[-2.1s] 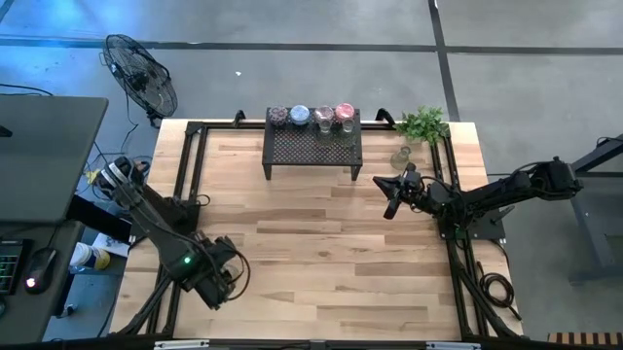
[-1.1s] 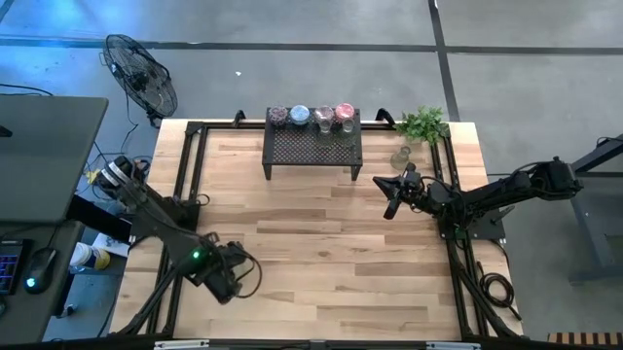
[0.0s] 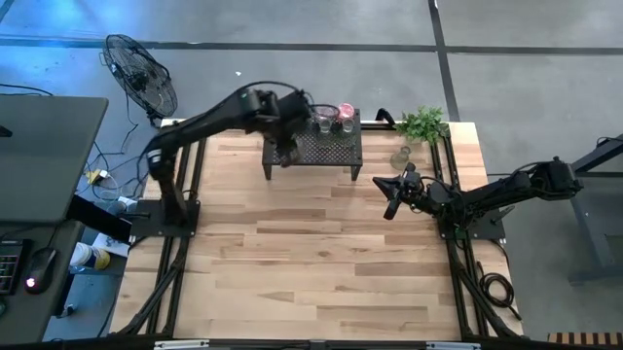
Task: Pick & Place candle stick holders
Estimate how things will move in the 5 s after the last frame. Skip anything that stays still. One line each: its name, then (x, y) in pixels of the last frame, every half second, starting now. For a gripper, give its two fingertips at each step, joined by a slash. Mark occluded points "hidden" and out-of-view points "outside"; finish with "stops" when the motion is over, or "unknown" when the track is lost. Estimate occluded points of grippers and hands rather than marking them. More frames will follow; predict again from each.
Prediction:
robot's left gripper: (286, 135)/(290, 145) (292, 126)/(296, 135) (297, 123)/(301, 132) (298, 122)/(302, 131) (299, 121)/(304, 131) (300, 116)/(305, 127) (303, 113)/(308, 125) (298, 110)/(302, 122) (294, 151)/(294, 152) (283, 175)/(283, 176) (283, 180)/(283, 181)
robot's right gripper: (373, 179)/(373, 179) (373, 179)/(373, 179) (373, 179)/(373, 179) (373, 179)/(373, 179) (373, 179)/(373, 179) (373, 180)/(373, 179) (373, 180)/(373, 179) (373, 180)/(373, 180) (374, 178)/(374, 178) (374, 162)/(374, 162) (404, 165)/(404, 165)

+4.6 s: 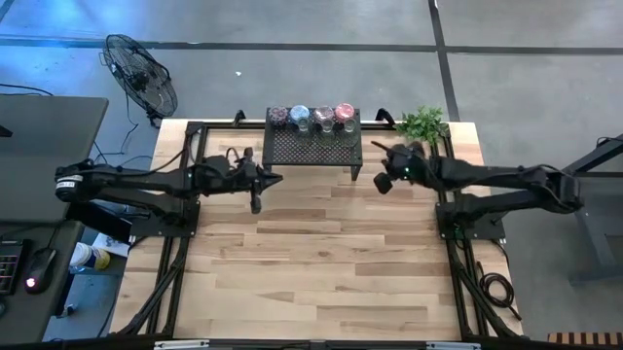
clear glass candlestick holder: (400, 158) (400, 158) (400, 158) (400, 158) (400, 158) (402, 156) (386, 173) (366, 194) (340, 212) (328, 212) (316, 211)
robot's right gripper: (380, 162)/(380, 162) (407, 162)/(408, 162) (401, 152)/(415, 148) (398, 148)/(409, 145) (396, 149)/(407, 145) (397, 147)/(406, 144) (395, 152)/(404, 149) (384, 182)/(390, 176) (346, 209)/(350, 198) (300, 211)/(302, 200) (298, 209)/(300, 197)

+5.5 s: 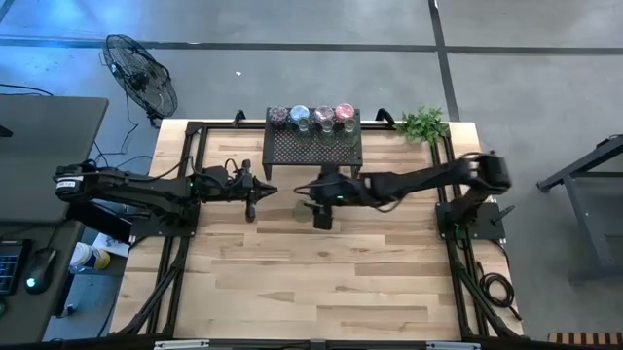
clear glass candlestick holder: (304, 211) (304, 211) (304, 211) (304, 211) (303, 210) (291, 196) (277, 165) (278, 137) stops
robot's left gripper: (277, 189)/(277, 190) (291, 200)/(292, 201) (301, 199)/(305, 212) (301, 192)/(308, 213) (304, 195)/(309, 210) (301, 194)/(304, 204) (276, 145)/(282, 155) (278, 126)/(284, 134) (277, 121)/(283, 129) stops
robot's right gripper: (302, 204)/(305, 188) (337, 203)/(337, 202) (341, 199)/(341, 199) stops

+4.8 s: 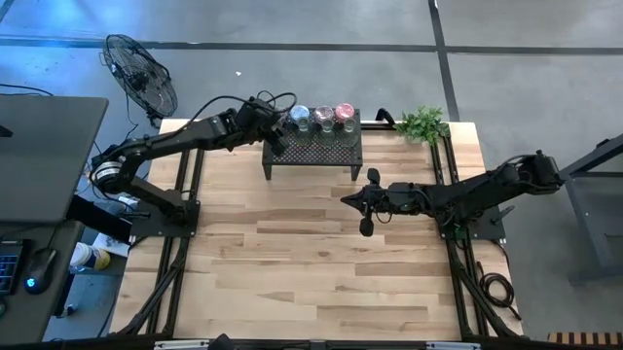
robot's left gripper: (276, 119)/(283, 127) (277, 117)/(284, 126) (278, 116)/(285, 125) (278, 118)/(286, 126) (279, 118)/(287, 128) (273, 104)/(283, 117) (276, 171)/(276, 172) (259, 183)/(259, 183) (243, 184)/(243, 185) stops
robot's right gripper: (341, 200)/(341, 200) (341, 200)/(341, 200) (341, 201)/(341, 201) (341, 201)/(341, 201) (341, 201)/(341, 201) (342, 201)/(342, 201) (358, 195)/(358, 195) (385, 189)/(385, 189) (395, 180)/(395, 180) (397, 168)/(397, 168) (398, 166)/(398, 166)

